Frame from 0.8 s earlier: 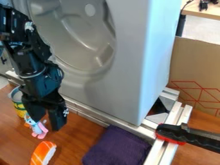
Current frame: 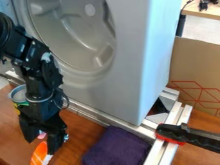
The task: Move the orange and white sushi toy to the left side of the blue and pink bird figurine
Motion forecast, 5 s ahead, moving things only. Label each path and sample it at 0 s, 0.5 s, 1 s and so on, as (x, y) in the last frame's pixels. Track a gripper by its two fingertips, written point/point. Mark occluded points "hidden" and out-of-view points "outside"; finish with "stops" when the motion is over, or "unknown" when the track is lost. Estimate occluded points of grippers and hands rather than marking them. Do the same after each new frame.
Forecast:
orange and white sushi toy: (43, 155) (43, 155) (43, 155) (40, 152) (39, 129) (20, 109) (1, 98) hidden hidden hidden hidden
black robot gripper: (30, 142)/(52, 154) (29, 147)/(50, 158) (29, 151)/(49, 162) (31, 152)/(47, 160) (30, 127)/(47, 136) (15, 107)/(28, 116) (0, 102)/(4, 109) (0, 114)/(0, 121) (0, 126)/(0, 133) (0, 122)/(3, 130) (0, 118)/(7, 127)

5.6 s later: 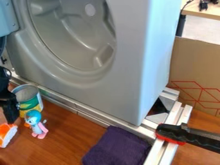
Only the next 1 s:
black robot gripper: (0, 113)/(11, 123) (30, 118)/(45, 131) (60, 123)/(78, 138)

